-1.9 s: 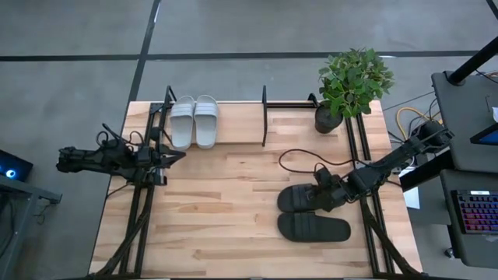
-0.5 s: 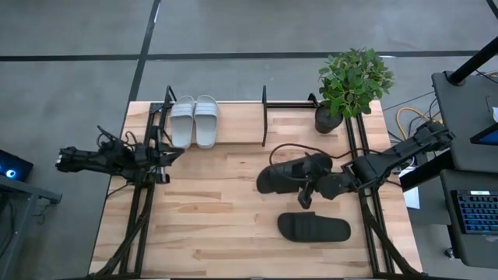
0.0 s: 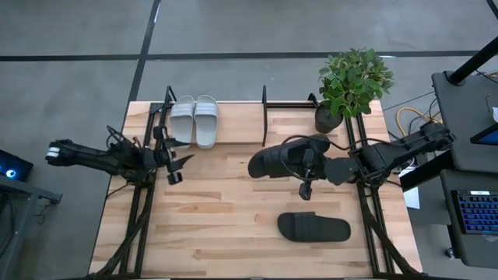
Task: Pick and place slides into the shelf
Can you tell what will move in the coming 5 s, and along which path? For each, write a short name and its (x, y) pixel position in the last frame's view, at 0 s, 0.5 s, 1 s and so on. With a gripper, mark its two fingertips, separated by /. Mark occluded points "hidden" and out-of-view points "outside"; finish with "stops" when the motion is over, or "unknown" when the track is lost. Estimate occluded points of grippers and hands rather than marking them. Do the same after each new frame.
black slide sandal: (289, 158) (288, 151) (289, 144) (290, 144) (291, 142) (291, 143) (289, 145) (287, 147) (288, 149) (285, 143) (270, 119)
robot's left gripper: (197, 146)/(199, 156) (229, 145)/(232, 152) (235, 152)/(236, 156) (243, 154)/(242, 154) (249, 159)/(248, 158) (251, 160)/(250, 159) (253, 158)/(252, 156) (255, 158)/(254, 155) (259, 156)/(259, 156) (258, 152)/(258, 152) (245, 138)/(246, 139)
robot's right gripper: (284, 164)/(284, 164) (284, 155)/(284, 155) (285, 146)/(285, 146) (285, 148)/(285, 148) (287, 145)/(287, 145) (287, 145)/(287, 145) (287, 147)/(287, 147) (285, 151)/(285, 151) (285, 152)/(285, 152) (285, 147)/(285, 145) (289, 133)/(290, 132)

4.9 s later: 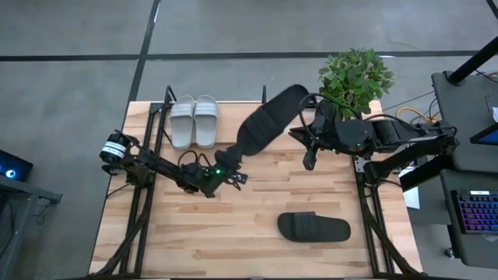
black slide sandal: (272, 121) (262, 114) (247, 102) (232, 91) (226, 88) (220, 82) (212, 86) (217, 96) (227, 110) (234, 116) (237, 121)
robot's left gripper: (247, 139)/(247, 140) (241, 134)/(241, 134) (226, 117)/(227, 118) (202, 103)/(203, 104) (214, 114)/(215, 115) (211, 107)/(212, 108) (212, 109)/(213, 110) (216, 120)/(217, 120) (222, 133)/(223, 134) (226, 141)/(227, 142) (231, 145)/(232, 146)
robot's right gripper: (289, 133)/(290, 131) (290, 133)/(290, 132) (291, 135)/(291, 133) (290, 137)/(291, 135) (289, 141)/(290, 139) stops

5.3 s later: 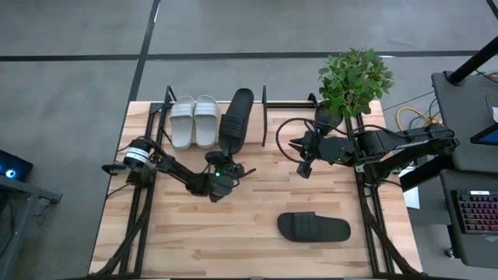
robot's right gripper: (289, 144)/(290, 142) (289, 145)/(289, 143) (279, 147)/(280, 145) (267, 133)/(267, 127) (250, 125)/(250, 118) (243, 121)/(242, 114) (241, 121)/(241, 115) (242, 124)/(242, 121) (243, 124)/(243, 124) (243, 123)/(243, 123) (243, 116)/(243, 116)

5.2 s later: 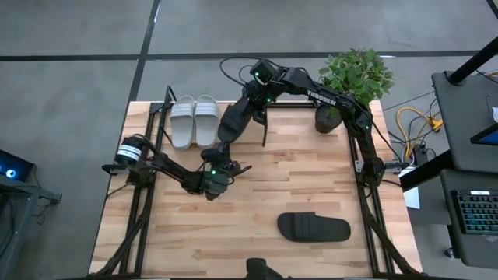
black slide sandal: (237, 117) (239, 112) (240, 108) (240, 110) (240, 107) (238, 103) (235, 96) (233, 86) (230, 92) (230, 97) (233, 100)
robot's left gripper: (224, 141)/(228, 145) (210, 143)/(216, 148) (208, 149)/(215, 156) (228, 164)/(228, 174) (231, 124)/(232, 131) (215, 123)/(219, 128) (206, 120)/(209, 122) (206, 120)/(208, 121) (202, 117)/(204, 118) stops
robot's right gripper: (243, 114)/(243, 114) (241, 112)/(241, 112) (241, 112)/(241, 112) (242, 112)/(242, 112) (243, 111)/(243, 111) (241, 109)/(241, 109) (237, 102)/(237, 102) (235, 93)/(235, 93) (235, 96)/(235, 96) (233, 104)/(233, 104) (233, 105)/(233, 105)

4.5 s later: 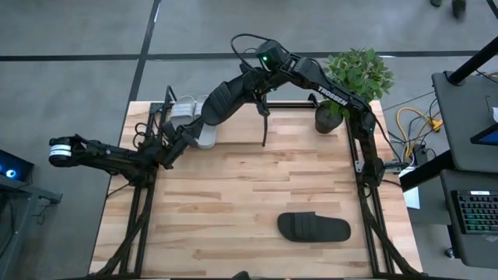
robot's right gripper: (233, 104)/(233, 104) (233, 105)/(233, 105) (233, 113)/(233, 113) (233, 114)/(233, 114) (233, 109)/(233, 109) (233, 102)/(233, 101) stops

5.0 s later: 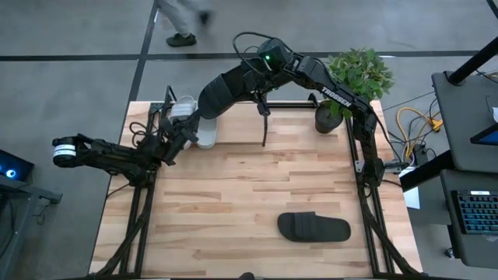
black slide sandal: (230, 89) (230, 89) (232, 97) (236, 119) (238, 124) stops
robot's left gripper: (200, 110)/(200, 110) (199, 110)/(199, 110) (199, 110)/(199, 110) (198, 109)/(198, 109) (197, 109)/(197, 109) (206, 119)/(207, 122) (225, 128)/(228, 141) (223, 121)/(226, 133) (226, 129)/(225, 140) (229, 128)/(227, 137) (233, 124)/(230, 132)
robot's right gripper: (234, 100)/(234, 99) (235, 99)/(234, 97) (236, 99)/(234, 92) (237, 93)/(236, 87) (238, 91)/(238, 85) (246, 92)/(246, 87) (258, 109)/(257, 104) (271, 105)/(271, 101) (273, 111)/(274, 108) (272, 115)/(273, 111) (272, 115)/(273, 111)

